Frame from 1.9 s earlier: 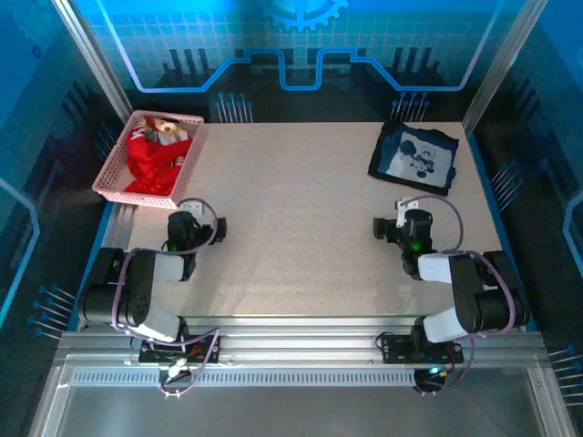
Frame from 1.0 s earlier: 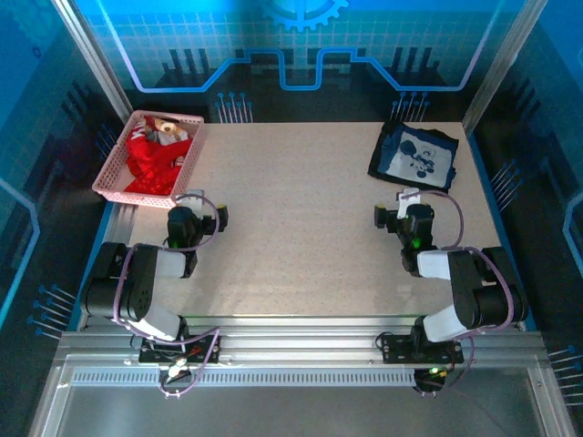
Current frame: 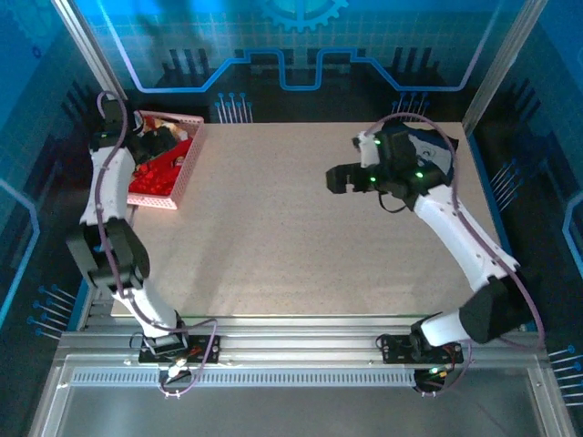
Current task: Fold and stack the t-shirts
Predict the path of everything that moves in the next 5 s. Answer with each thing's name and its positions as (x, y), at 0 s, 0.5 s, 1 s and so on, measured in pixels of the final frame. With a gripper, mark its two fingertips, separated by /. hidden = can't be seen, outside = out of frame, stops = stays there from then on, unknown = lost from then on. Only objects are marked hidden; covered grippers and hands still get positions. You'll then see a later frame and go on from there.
red t-shirt with bear print: (158, 157) (158, 157) (158, 157) (149, 133) (220, 109) (293, 165) (330, 195) stops
robot's left gripper: (140, 160)/(168, 143) (153, 180)/(172, 165) (170, 177)/(170, 177) (136, 83)/(137, 83) (206, 12)/(206, 11) (300, 65)/(300, 65) (249, 188)/(265, 166) (263, 217)/(279, 203) (281, 218)/(290, 210) (294, 217)/(296, 215) (294, 215)/(294, 215)
robot's right gripper: (331, 179)/(361, 174) (297, 194)/(325, 189) (296, 192)/(324, 187) (297, 187)/(325, 183) (307, 176)/(336, 178) (353, 178)/(382, 189) (357, 203)/(386, 214) (367, 222)/(394, 234) (368, 221)/(383, 230) (371, 221)/(383, 229) (370, 210)/(380, 217)

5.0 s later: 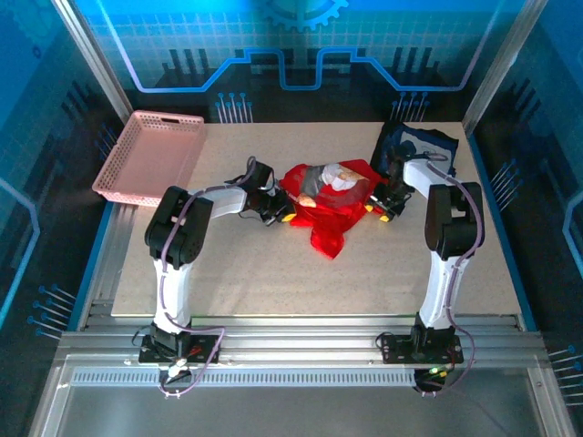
red t-shirt with bear print: (332, 198) (329, 191) (321, 178) (311, 195) (314, 201) (318, 208) (320, 212) (321, 212) (322, 212) (316, 210) (295, 211)
robot's left gripper: (294, 215)/(294, 215) (288, 202)/(288, 202) (247, 161)/(247, 161) (231, 175)/(231, 175) (251, 198)/(251, 198) (240, 192)/(258, 177) (230, 242)/(244, 230) (235, 240)/(247, 230) (242, 232)/(248, 226) (240, 205)/(240, 205) (214, 159)/(214, 159)
robot's right gripper: (370, 210)/(380, 217) (377, 192)/(377, 192) (400, 145)/(400, 146) (407, 170)/(408, 171) (398, 194)/(398, 194) (381, 173)/(398, 183) (303, 242)/(321, 233) (312, 242)/(329, 232) (319, 243)/(327, 238) (333, 206)/(333, 206) (393, 139)/(394, 139)

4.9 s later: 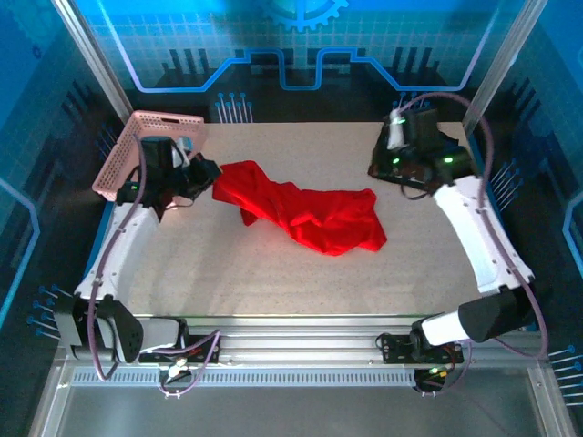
red t-shirt with bear print: (307, 209) (248, 216) (253, 226) (252, 226) (252, 226) (267, 210) (284, 183) (278, 177) (271, 170) (241, 158) (261, 182)
robot's left gripper: (220, 171)/(220, 171) (216, 159)/(216, 159) (198, 213)/(198, 213) (190, 229)/(190, 229) (189, 230)/(189, 229) (178, 178)/(178, 177) (146, 95)/(146, 94) (131, 84)/(131, 84) (140, 79)/(140, 79) (105, 34)/(105, 34) (203, 38)/(203, 38)
robot's right gripper: (375, 159)/(375, 159) (333, 162)/(351, 160) (251, 244)/(262, 225) (235, 252)/(243, 232) (243, 230)/(243, 230) (315, 140)/(316, 139) (412, 88)/(413, 88) (459, 68)/(460, 68) (427, 80)/(428, 80) (356, 127)/(356, 127) (384, 158)/(384, 158)

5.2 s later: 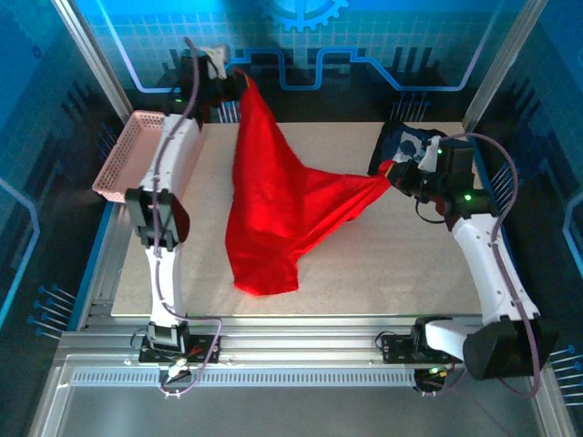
red t-shirt with bear print: (286, 202) (306, 200) (310, 202) (310, 202) (310, 202) (311, 202) (311, 202) (312, 200) (316, 182) (321, 180) (326, 182)
robot's left gripper: (243, 79)/(244, 79) (237, 133)/(262, 125) (238, 256)/(260, 239) (258, 249)/(270, 238) (265, 240)/(266, 240) (252, 227)/(262, 215) (257, 242)/(270, 228) (271, 230)/(271, 230) (252, 174)/(253, 173) (247, 147)/(248, 147) (248, 132)/(248, 132)
robot's right gripper: (389, 172)/(389, 173) (397, 195)/(410, 204) (413, 228)/(438, 244) (426, 232)/(444, 247) (426, 232)/(432, 241) (432, 215)/(441, 227) (391, 222)/(406, 234) (392, 226)/(393, 227) (396, 201)/(396, 202) (417, 167)/(417, 167) (418, 173)/(418, 173)

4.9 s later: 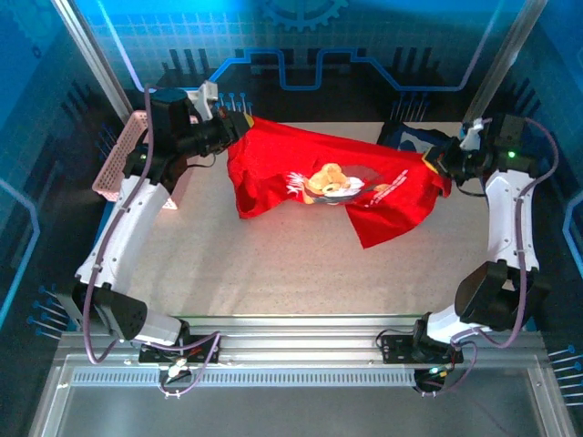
red t-shirt with bear print: (335, 175) (291, 213) (295, 224) (295, 227) (295, 227) (294, 226) (293, 226) stops
robot's left gripper: (250, 121)/(250, 121) (218, 212)/(218, 212) (209, 238)/(210, 238) (200, 242)/(218, 226) (193, 246)/(212, 227) (192, 276)/(211, 258) (196, 283)/(206, 272) (197, 282)/(209, 269) (198, 281)/(209, 270) (203, 275)/(203, 275) (207, 238)/(207, 237)
robot's right gripper: (424, 158)/(424, 159) (369, 240)/(369, 241) (341, 236)/(354, 242) (384, 254)/(396, 266) (390, 254)/(398, 262) (397, 253)/(397, 254) (399, 241)/(399, 242) (399, 241)/(399, 242) (398, 242)/(399, 242) (396, 241)/(397, 241) (399, 232)/(399, 232)

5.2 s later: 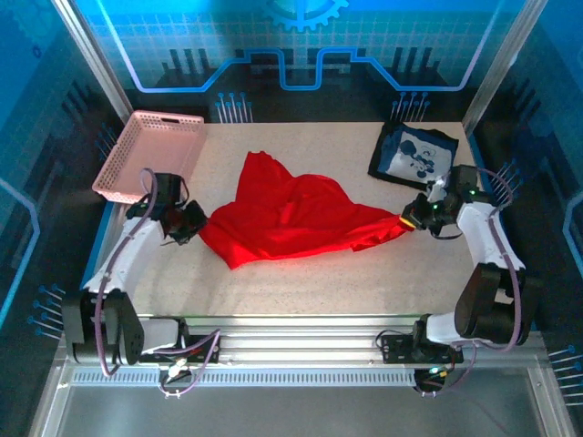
red t-shirt with bear print: (291, 219) (296, 186) (291, 161) (307, 162) (313, 168) (303, 175) (293, 182) (291, 191) stops
robot's left gripper: (202, 225)/(202, 224) (175, 132)/(175, 132) (113, 45)/(113, 45) (154, 5)/(154, 5) (179, 7)/(179, 7) (164, 11)/(164, 11) (191, 222)/(192, 221) (159, 258)/(177, 229) (186, 261)/(205, 235) (199, 282)/(213, 265) (206, 282)/(213, 274)
robot's right gripper: (401, 217)/(402, 218) (423, 145)/(424, 145) (466, 96)/(467, 96) (474, 57)/(475, 57) (444, 37)/(445, 38) (445, 44)/(445, 45) (396, 210)/(397, 211) (407, 218)/(423, 235) (398, 237)/(412, 253) (393, 242)/(406, 256) (395, 236)/(406, 249)

